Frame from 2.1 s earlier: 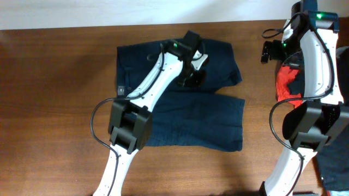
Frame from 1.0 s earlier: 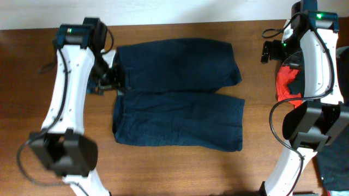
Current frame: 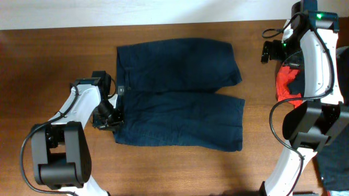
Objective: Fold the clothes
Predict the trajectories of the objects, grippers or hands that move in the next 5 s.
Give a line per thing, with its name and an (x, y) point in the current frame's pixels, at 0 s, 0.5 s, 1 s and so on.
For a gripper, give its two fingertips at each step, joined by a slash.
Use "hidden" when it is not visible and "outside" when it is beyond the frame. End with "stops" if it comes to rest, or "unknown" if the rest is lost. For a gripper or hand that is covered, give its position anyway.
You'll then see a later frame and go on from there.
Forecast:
navy blue shorts: (178, 94) (176, 96) (180, 94) (180, 94) (183, 94) (187, 95) (191, 95) stops
robot's left gripper: (116, 130)/(118, 130) (114, 139)/(119, 137) (100, 114)/(125, 108) (108, 76)/(124, 72) (124, 83)/(139, 79) (136, 76)/(140, 75) (145, 76)/(147, 76) (133, 78)/(145, 77) (120, 72)/(142, 72) (109, 90)/(131, 84) (97, 110)/(124, 102)
robot's right gripper: (263, 62)/(290, 67) (263, 62)/(290, 67) (263, 62)/(290, 67) (263, 62)/(290, 67) (263, 62)/(290, 67) (263, 62)/(290, 67) (263, 62)/(290, 68) (263, 62)/(290, 68) (263, 62)/(290, 68) (263, 62)/(290, 67) (268, 79)/(283, 83)

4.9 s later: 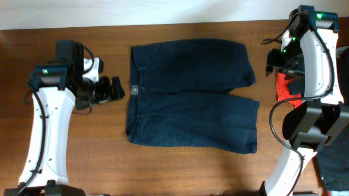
robot's left gripper: (95, 100)/(122, 92) (103, 124)/(128, 116) (108, 128)/(131, 119) (112, 125)/(135, 118) (113, 125)/(137, 118) (112, 124)/(136, 117) (112, 127)/(136, 120) (123, 136)/(146, 130) (125, 142)/(141, 137) (133, 139)/(133, 139) (130, 143)/(130, 143)
robot's right gripper: (267, 75)/(284, 79) (264, 102)/(289, 111) (246, 145)/(261, 153) (243, 141)/(255, 149) (243, 147)/(256, 157) (243, 147)/(255, 155) (249, 150)/(249, 150) (249, 150)/(249, 150) (249, 150)/(249, 150) (249, 152)/(249, 152) (254, 149)/(254, 149)

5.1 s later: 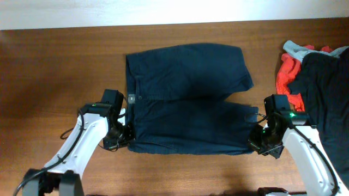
navy blue shorts: (189, 101) (186, 106) (188, 94) (190, 82) (186, 76) (181, 75) stops
robot's left gripper: (129, 144)/(129, 144) (124, 150)/(124, 150) (122, 100)/(122, 100) (124, 79)/(124, 79) (120, 65)/(120, 65) (124, 65)/(124, 65) (122, 67)/(125, 66) (100, 61)/(120, 53) (128, 62)/(128, 62) (154, 75)/(154, 75) (155, 77)/(155, 77)
robot's right gripper: (254, 149)/(255, 149) (260, 140)/(260, 140) (263, 98)/(263, 98) (265, 65)/(265, 65) (252, 53)/(252, 53) (235, 55)/(235, 55) (224, 48)/(231, 49) (217, 44)/(240, 45) (234, 56)/(236, 56) (196, 75)/(196, 75) (187, 66)/(187, 66)

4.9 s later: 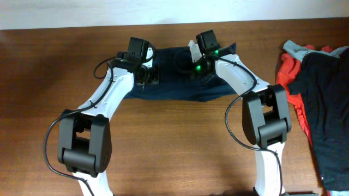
navy blue shorts: (179, 74) (179, 73) (179, 73) (176, 72) (174, 71) (174, 71) (173, 71) (173, 71) (180, 72) (187, 73) (193, 73)
robot's left gripper: (155, 77)/(155, 77) (156, 75)/(156, 75) (155, 60)/(155, 60) (147, 62)/(147, 62) (142, 56)/(142, 56) (162, 74)/(162, 74) (170, 76)/(170, 76) (181, 93)/(181, 93) (178, 97)/(178, 97) (158, 94)/(158, 94) (145, 93)/(145, 93)
robot's right gripper: (187, 73)/(188, 73) (188, 52)/(188, 52) (215, 49)/(215, 49) (213, 56)/(213, 56) (211, 56)/(211, 56) (199, 92)/(200, 92) (203, 87)/(203, 87) (217, 84)/(217, 84) (219, 90)/(219, 90) (238, 92)/(238, 92) (244, 89)/(245, 90)

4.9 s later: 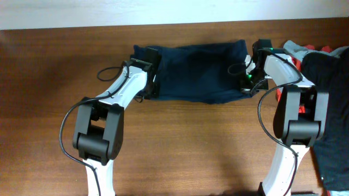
navy blue shorts: (193, 73) (193, 73) (193, 73) (192, 79) (191, 90) (191, 90) (191, 90) (191, 90) (191, 89) stops
robot's left gripper: (146, 95)/(146, 95) (148, 70)/(148, 70) (140, 80)/(140, 80) (142, 83)/(142, 83) (139, 97)/(139, 97) (148, 70)/(148, 70) (155, 71)/(155, 71) (154, 69)/(154, 69) (154, 69)/(154, 69) (153, 72)/(153, 72) (148, 71)/(148, 71)
robot's right gripper: (244, 92)/(245, 92) (226, 74)/(226, 74) (210, 82)/(210, 82) (214, 95)/(214, 95) (212, 112)/(212, 112) (212, 112)/(212, 112) (212, 112)/(212, 112) (208, 80)/(208, 80) (195, 72)/(195, 72) (191, 67)/(191, 67) (205, 67)/(205, 67)

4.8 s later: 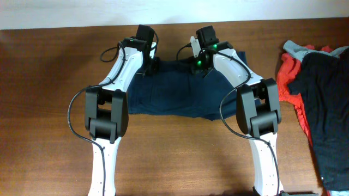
navy blue shorts: (192, 87) (192, 87) (192, 87) (192, 87) (192, 87) (191, 87) (191, 87) (191, 87) (190, 86) (186, 84) (182, 81)
robot's left gripper: (150, 71)/(150, 71) (145, 71)/(145, 71) (140, 56)/(141, 56) (134, 60)/(135, 60) (134, 58)/(134, 58) (108, 71)/(124, 66) (120, 97)/(141, 89) (130, 98)/(150, 93) (143, 97)/(143, 97) (136, 90)/(137, 90) (133, 74)/(134, 74)
robot's right gripper: (194, 67)/(194, 67) (222, 60)/(222, 60) (233, 48)/(235, 48) (224, 59)/(225, 59) (208, 89)/(208, 89) (194, 110)/(194, 109) (194, 110)/(194, 110) (194, 110)/(194, 110) (194, 110)/(194, 110) (185, 79)/(185, 79) (173, 90)/(173, 90)

